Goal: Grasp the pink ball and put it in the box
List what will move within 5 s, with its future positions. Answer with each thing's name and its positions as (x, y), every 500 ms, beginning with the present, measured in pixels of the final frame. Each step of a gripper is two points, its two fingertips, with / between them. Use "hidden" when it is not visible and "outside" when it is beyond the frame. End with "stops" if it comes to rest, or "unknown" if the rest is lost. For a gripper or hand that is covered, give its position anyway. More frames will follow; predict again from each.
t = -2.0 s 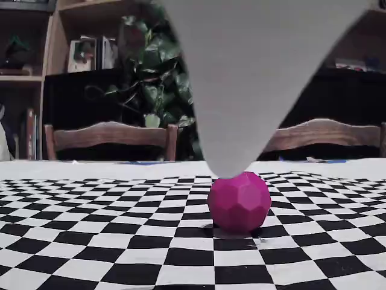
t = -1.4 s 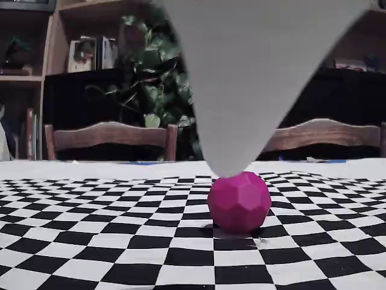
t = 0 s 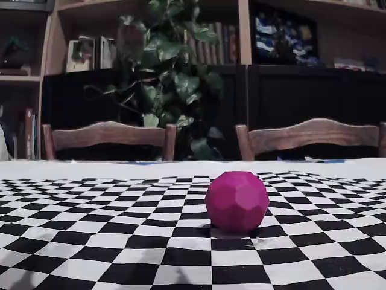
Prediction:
pink faceted ball: (237, 202) (222, 202) (210, 202) (205, 202) (203, 202) (202, 202) (197, 202) (191, 202) (188, 202) (185, 202) (182, 202)
white robot gripper: outside outside outside (115, 5)/(242, 0) (113, 28)/(241, 24) (110, 65)/(240, 61) (107, 95)/(241, 93) (104, 126)/(242, 125) (106, 142)/(241, 141) (110, 149)/(240, 149) (114, 156)/(238, 156)

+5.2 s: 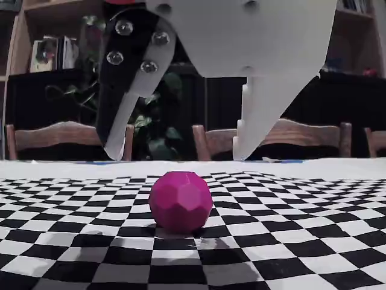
pink faceted ball: (181, 202) (181, 202) (181, 202) (181, 202) (181, 202) (182, 202) (182, 202) (182, 202) (190, 185) (199, 168) (205, 144)
white robot gripper: (116, 159)/(238, 159) (120, 168)/(236, 169) (125, 177)/(235, 178) (128, 187)/(234, 189) (131, 198)/(233, 199) (132, 206)/(233, 207) (133, 214)/(233, 215) (134, 222)/(233, 222) (148, 206)/(233, 205) (162, 191)/(233, 189) (173, 169)/(234, 166)

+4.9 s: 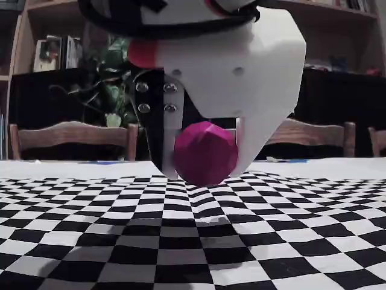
pink faceted ball: (205, 154) (204, 103) (204, 62) (204, 36) (203, 11) (203, 8) (203, 15) (204, 25) (204, 34) (204, 51) (204, 70)
white robot gripper: (173, 178)/(233, 176) (171, 130)/(234, 127) (169, 91)/(235, 88) (168, 65)/(235, 63) (167, 40)/(235, 37) (166, 38)/(236, 35) (165, 46)/(237, 43) (163, 55)/(238, 52) (162, 65)/(240, 62) (162, 83)/(241, 80) (162, 103)/(242, 100)

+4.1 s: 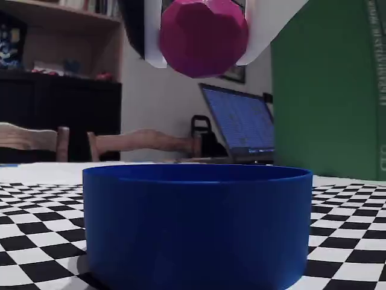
pink faceted ball: (204, 36) (204, 55) (204, 74) (204, 83) (204, 92) (203, 133) (202, 173) (201, 213) hidden hidden hidden
white robot gripper: (162, 66)/(240, 64) (162, 87)/(241, 84) (162, 108)/(242, 105) (163, 115)/(240, 112) (165, 123)/(238, 120) (152, 129)/(237, 127) (140, 136)/(237, 134) (127, 142)/(236, 141) outside outside outside

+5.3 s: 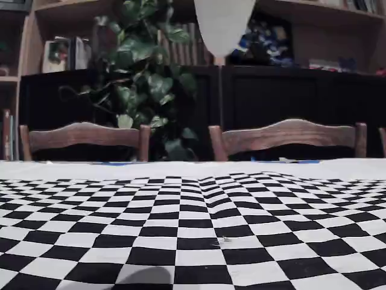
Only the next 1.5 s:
white robot gripper: (218, 53)/(220, 56) (221, 104)/(223, 108) (223, 155)/(225, 160) (225, 196)/(227, 201)

